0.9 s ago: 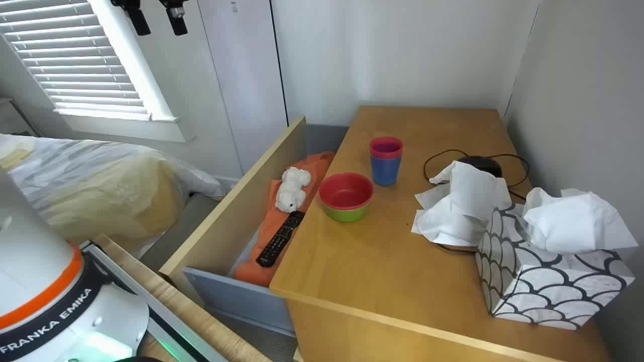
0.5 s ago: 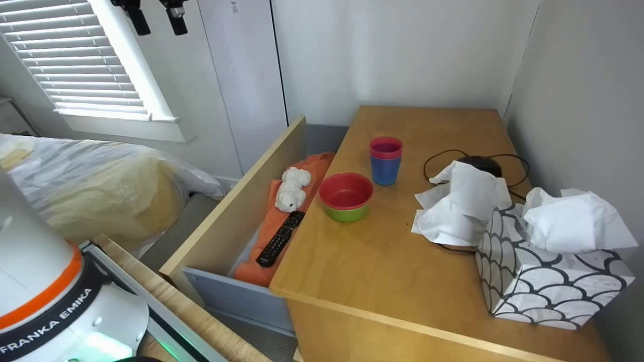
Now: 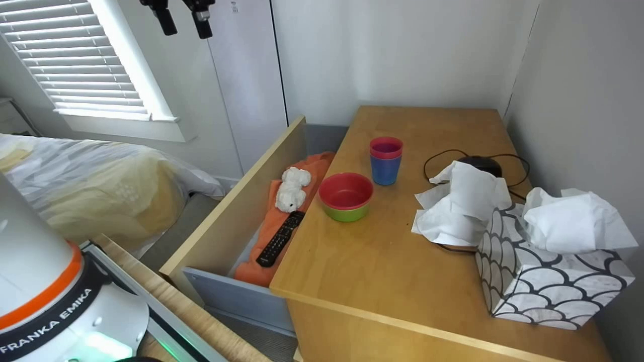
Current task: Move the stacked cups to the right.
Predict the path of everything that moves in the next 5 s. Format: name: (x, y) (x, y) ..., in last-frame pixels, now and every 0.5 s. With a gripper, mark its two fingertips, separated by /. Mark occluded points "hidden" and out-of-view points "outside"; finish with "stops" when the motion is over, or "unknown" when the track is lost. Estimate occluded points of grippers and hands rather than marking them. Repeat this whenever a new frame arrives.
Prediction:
stacked red and blue cups: (385, 161) (385, 161) (385, 161) (385, 161) (385, 161) (385, 161) (385, 161) (386, 161) (387, 161) (389, 166) (393, 174)
gripper: (208, 38)/(175, 36) (269, 73)/(237, 66) (324, 97)/(290, 96) (338, 105)/(304, 105) (350, 109)/(315, 110) (368, 120)/(331, 123) (375, 131)/(340, 132) (375, 142)/(358, 142) (376, 147)/(365, 147) (373, 146)/(372, 146) (382, 148)/(381, 148)

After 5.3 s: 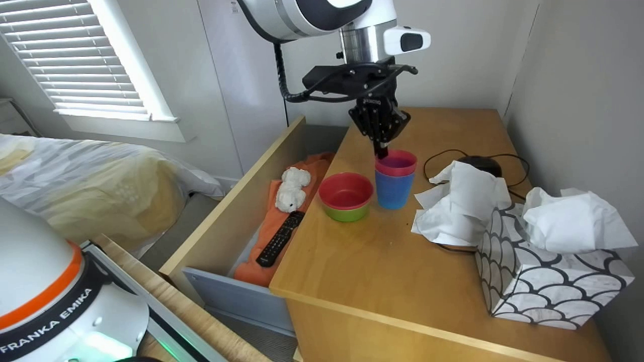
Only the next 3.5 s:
stacked red and blue cups: (394, 179) (380, 214) (365, 250) (369, 258) (377, 263) (382, 266) stops
gripper: (383, 157)/(382, 156) (367, 178)/(367, 177) (361, 218)/(361, 217) (379, 227)/(379, 226) (382, 231)/(382, 230) (382, 236)/(382, 234) (383, 239)/(384, 216) (404, 176)/(386, 149)

